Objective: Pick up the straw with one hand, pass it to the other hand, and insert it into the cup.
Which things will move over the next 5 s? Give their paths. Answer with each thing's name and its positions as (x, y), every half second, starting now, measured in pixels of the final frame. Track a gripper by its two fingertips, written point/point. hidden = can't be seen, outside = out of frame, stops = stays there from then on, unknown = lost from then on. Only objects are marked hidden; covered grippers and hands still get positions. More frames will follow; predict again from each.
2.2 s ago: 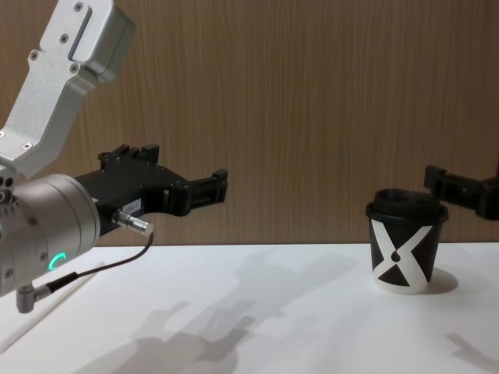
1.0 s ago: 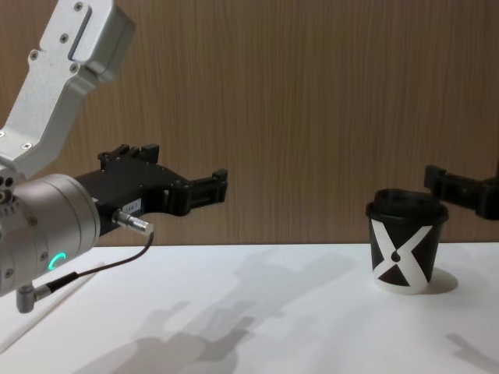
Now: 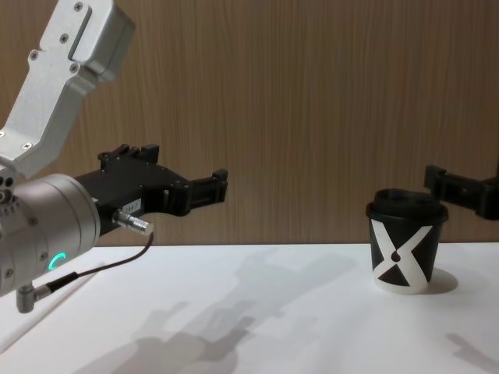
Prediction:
left gripper: (223, 176)/(154, 151) (223, 176)/(154, 151) (221, 177)/(150, 154) (204, 186)/(129, 168) (167, 199)/(88, 179) (127, 206)/(43, 191) (90, 224)/(7, 215) (73, 247)/(0, 245) (68, 264)/(0, 264) (65, 280)/(0, 281) (62, 295)/(0, 297)

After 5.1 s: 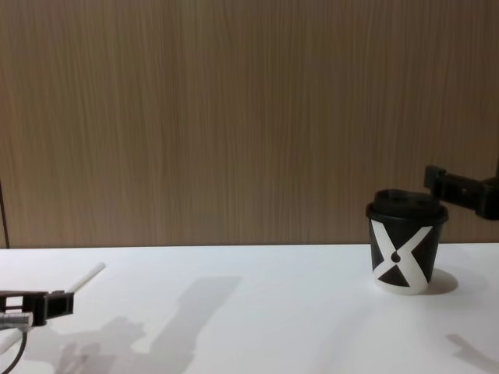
left gripper: (61, 298)/(0, 301) (66, 295)/(0, 296) (71, 292)/(0, 291) (70, 297)/(0, 298) (69, 302)/(0, 305) (70, 309)/(0, 313) (72, 317)/(0, 320) (71, 321)/(0, 324) (71, 324)/(0, 327) (67, 327)/(0, 330) (47, 330)/(11, 331)

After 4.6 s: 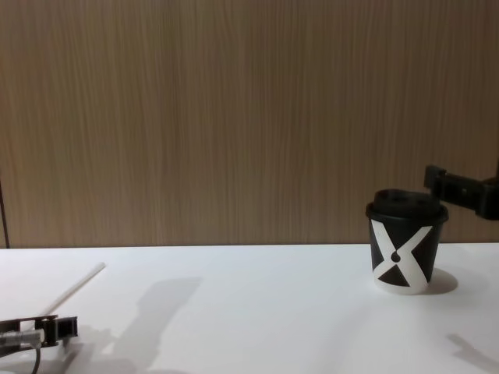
white straw: (51, 308) (58, 307) (50, 305) (49, 304) (55, 299) (74, 264) (111, 209) (150, 151) (207, 102) (249, 82) (276, 69)
left gripper: (66, 328)/(0, 330) (42, 330)/(13, 331) (37, 330)/(26, 330) (37, 330)/(26, 330) (42, 325)/(31, 325) (58, 294)/(47, 294) (87, 242)/(76, 241) (118, 186)/(108, 185) (167, 141)/(157, 139) (203, 122)/(193, 120) (228, 110)/(219, 108)

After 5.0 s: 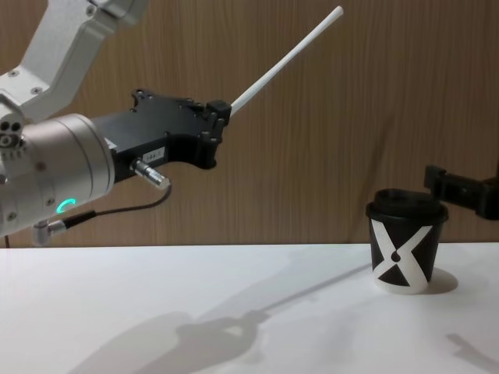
white straw: (276, 69) (304, 69) (327, 79) (335, 81) (339, 82) stops
left gripper: (228, 110)/(219, 108) (253, 110)/(244, 108) (271, 119)/(263, 116) (278, 122)/(270, 119) (282, 122)/(273, 119) stops
right gripper: (428, 176)/(497, 168) (428, 176)/(497, 168) (428, 176)/(497, 168) (428, 176)/(497, 168) (428, 176)/(497, 168) (424, 156)/(495, 152) (418, 128)/(481, 138) (410, 100)/(465, 125) (398, 79)/(445, 117) (383, 59)/(424, 109) (362, 43)/(400, 99)

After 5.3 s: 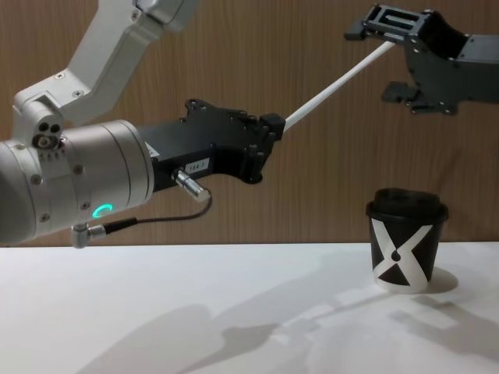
white straw: (340, 82) (340, 82) (340, 82) (340, 82) (341, 84) (343, 86) (345, 88) (348, 89) (356, 87) (374, 81) (393, 76)
left gripper: (283, 123)/(274, 120) (283, 123)/(274, 120) (283, 123)/(274, 120) (283, 123)/(274, 120) (283, 123)/(274, 120) (283, 123)/(274, 120) (283, 123)/(274, 120) (283, 123)/(274, 120) (299, 132)/(270, 113) (305, 137)/(263, 108) (312, 142)/(256, 104)
right gripper: (349, 34)/(386, 93) (327, 33)/(364, 93) (320, 40)/(358, 99) (320, 51)/(354, 102) (327, 65)/(348, 96) (334, 75)/(344, 90) (336, 78)/(343, 88) (338, 81)/(342, 86) (340, 79)/(344, 84) (363, 64)/(367, 67) (385, 48)/(391, 50)

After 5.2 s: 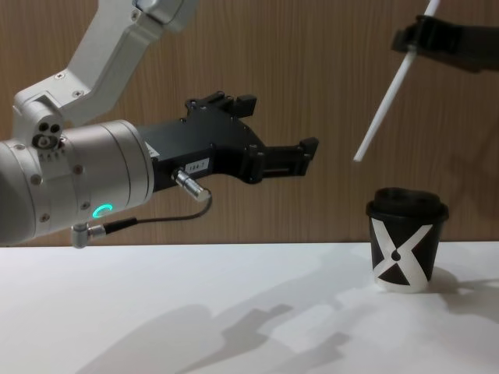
white straw: (400, 74) (427, 57) (444, 51) (444, 64) (442, 79) (441, 92) (442, 99) (443, 103) (439, 148) (436, 178) (435, 184)
right gripper: (395, 41)/(400, 43) (418, 22)/(425, 23) (432, 17)/(440, 17) (430, 33)/(438, 33) (426, 54)/(434, 54) (424, 71)/(433, 71) (425, 82)/(433, 82) (424, 89)/(433, 89) (419, 96)/(441, 94) (407, 99)/(456, 95) (400, 100)/(465, 95)

